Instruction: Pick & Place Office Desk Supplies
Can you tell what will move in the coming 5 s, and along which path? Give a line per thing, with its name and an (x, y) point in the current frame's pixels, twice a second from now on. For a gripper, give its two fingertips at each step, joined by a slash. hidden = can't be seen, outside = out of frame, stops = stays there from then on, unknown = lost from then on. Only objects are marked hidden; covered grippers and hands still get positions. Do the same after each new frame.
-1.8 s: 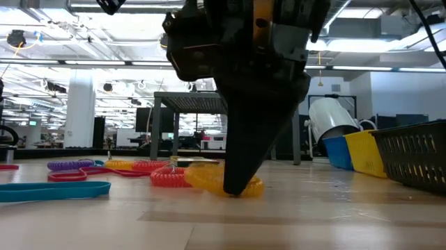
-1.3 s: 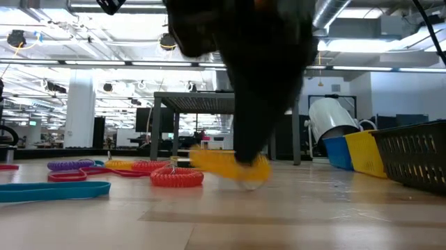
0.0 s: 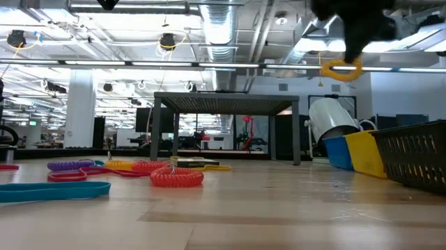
yellow coil keychain: (341, 69) (358, 99) (359, 117) (369, 132) hidden hidden hidden hidden hidden hidden hidden
robot's left gripper: outside (114, 10)/outside (52, 36)/(55, 14) (38, 45)/(41, 25) (8, 53)/(7, 35) outside outside outside outside outside outside
robot's right gripper: (347, 65)/(347, 65) (360, 96)/(360, 96) (362, 117)/(362, 117) (376, 131)/(376, 131) (380, 136)/(382, 137) (369, 129)/(380, 134) (325, 76)/(330, 82) (330, 26)/(332, 35) (344, 6)/(345, 17) stops

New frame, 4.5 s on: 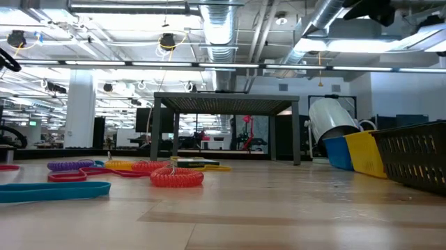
yellow and green crayon box: hidden hidden hidden hidden hidden hidden (10, 137) (38, 103) (106, 49) (165, 1) hidden
robot's right gripper: (342, 8)/(343, 19) (342, 7)/(343, 18) (342, 5)/(343, 17) outside/(339, 12) (338, 0)/(339, 12) outside/(335, 5) outside outside outside outside outside

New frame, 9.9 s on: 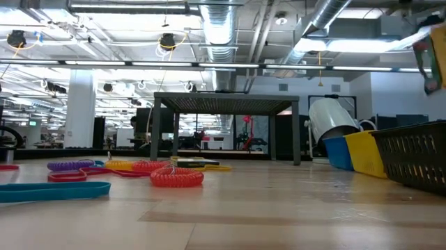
yellow and green crayon box: (435, 59) (434, 72) (434, 84) (433, 92) hidden hidden hidden hidden hidden hidden hidden
robot's left gripper: outside outside outside outside outside outside (190, 40)/(192, 31) (189, 103)/(193, 97) (170, 126)/(176, 121) (171, 148)/(177, 144) (183, 144)/(188, 140)
robot's right gripper: outside outside outside outside outside (431, 39)/(421, 70) outside outside outside outside outside

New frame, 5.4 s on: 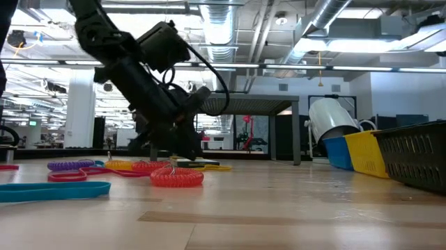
flat yellow crayon box: (195, 162) (192, 165) (192, 165) (192, 165) (192, 165) (192, 165) (192, 165) (191, 164) (190, 107) (192, 33) hidden
yellow rubber band: (209, 168) (214, 170) (217, 171) (218, 171) stops
robot's left gripper: (194, 158)/(200, 154) (192, 159)/(199, 156) (194, 120)/(199, 116) (175, 135)/(181, 131) (167, 149)/(175, 145) (170, 162)/(177, 159) (171, 161)/(177, 159) (174, 160)/(174, 160) (184, 101)/(184, 101) outside outside

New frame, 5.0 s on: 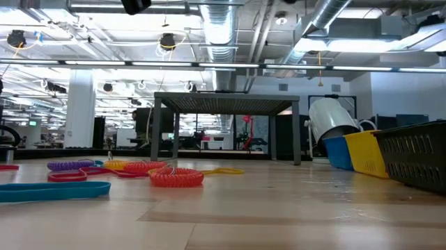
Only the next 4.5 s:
flat yellow crayon box: hidden hidden hidden hidden hidden hidden (414, 3) (425, 42) (431, 86) (433, 109)

